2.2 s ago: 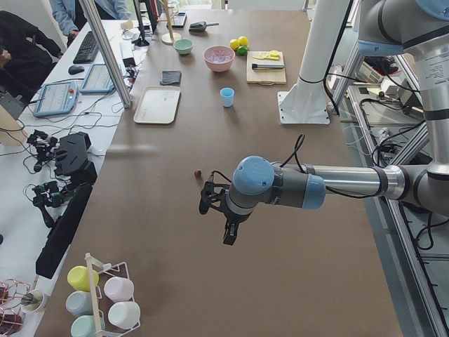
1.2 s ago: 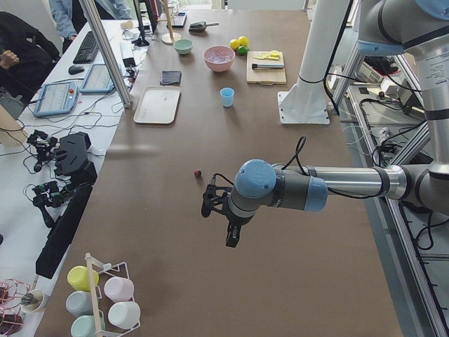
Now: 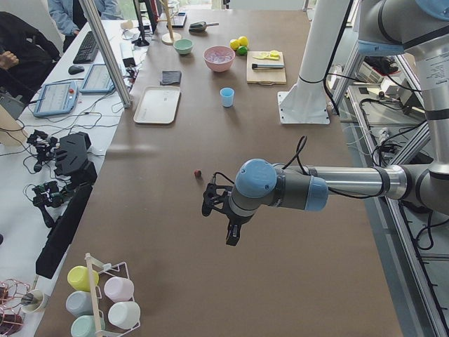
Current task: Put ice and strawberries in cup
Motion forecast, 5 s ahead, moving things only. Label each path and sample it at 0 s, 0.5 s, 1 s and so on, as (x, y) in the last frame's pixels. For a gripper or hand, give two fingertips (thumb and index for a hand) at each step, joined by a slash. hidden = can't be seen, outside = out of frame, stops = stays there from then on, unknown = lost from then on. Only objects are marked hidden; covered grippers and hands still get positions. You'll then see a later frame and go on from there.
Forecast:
robot's right gripper: (228, 14)/(226, 11) (227, 18)/(225, 15) (225, 23)/(225, 20) (223, 34)/(223, 30) (223, 50)/(225, 46) (225, 58)/(225, 53) (226, 60)/(226, 57) (227, 61)/(227, 58) stops

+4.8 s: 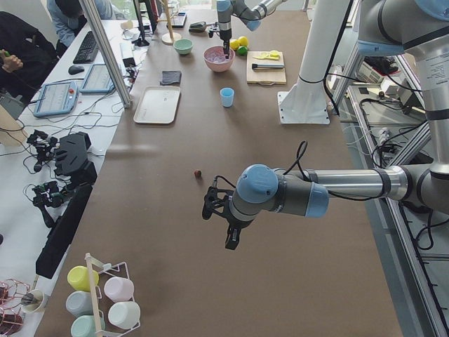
clear ice cube: (227, 59) (227, 59) (227, 59) (225, 62) (223, 65) (221, 68) (223, 75) (225, 82) (227, 88) hidden hidden
seated person's hand: (13, 56)/(22, 64) (14, 56)/(23, 64) (14, 56)/(23, 64) (10, 54)/(23, 64) (7, 52)/(23, 63) (4, 50)/(23, 63) stops
robot's right gripper: (228, 63)/(228, 60) (228, 63)/(229, 60) (228, 64)/(229, 61) (228, 63)/(228, 61) (224, 61)/(224, 59) (222, 73)/(223, 71) (225, 83)/(226, 81) (225, 88)/(226, 86) (227, 92)/(228, 90) (225, 91)/(227, 87) (217, 78)/(219, 74)

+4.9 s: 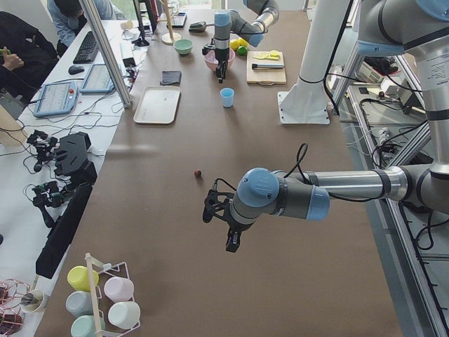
robot's right gripper: (218, 82)/(221, 78) (215, 66)/(217, 62) (217, 60)/(218, 56) (215, 57)/(218, 52) (214, 58)/(219, 53) (214, 61)/(219, 57) (216, 64)/(220, 60) (216, 65)/(220, 61) (216, 65)/(220, 62) (216, 62)/(219, 61) (220, 63)/(222, 62)

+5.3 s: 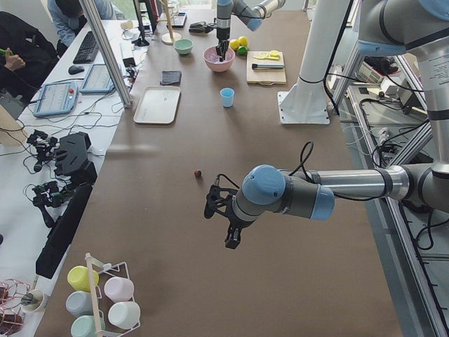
clear ice cube: (222, 61) (230, 80) (230, 86) (230, 90) hidden hidden hidden hidden hidden hidden hidden
robot's right gripper: (226, 74)/(227, 72) (231, 85)/(233, 83) (232, 91)/(233, 89) (230, 94)/(231, 92) (228, 95)/(231, 90) (222, 87)/(226, 81) (219, 69)/(220, 63) (218, 61)/(217, 56) (221, 60)/(219, 57) (226, 59)/(219, 54) (228, 60)/(221, 56)

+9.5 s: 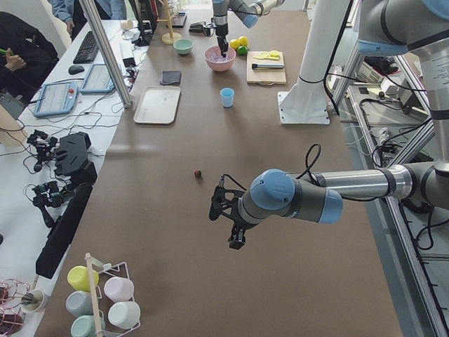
clear ice cube: (224, 58) (225, 69) (227, 80) (228, 88) hidden hidden hidden hidden hidden hidden hidden
seated person's hand: (8, 49)/(25, 64) (8, 49)/(25, 64) (8, 49)/(25, 64) (8, 49)/(25, 64) (8, 49)/(25, 64) (12, 55)/(26, 66) (16, 60)/(27, 68) (20, 66)/(28, 69) (23, 64)/(30, 67) (25, 60)/(32, 64) (15, 53)/(24, 58)
robot's left gripper: (231, 240)/(236, 213) (231, 242)/(237, 214) (232, 243)/(237, 216) (232, 244)/(237, 217) (233, 245)/(238, 218) (232, 243)/(236, 216) (224, 222)/(227, 196) (208, 188)/(210, 165) (195, 178)/(199, 159) (195, 176)/(198, 160) (194, 179)/(198, 164)
robot's right gripper: (225, 62)/(223, 60) (225, 73)/(224, 71) (229, 85)/(229, 83) (227, 93)/(228, 90) (225, 94)/(226, 92) (223, 94)/(225, 89) (221, 83)/(222, 77) (218, 64)/(218, 58) (220, 51)/(218, 44) (221, 43)/(219, 36) (222, 40)/(219, 33)

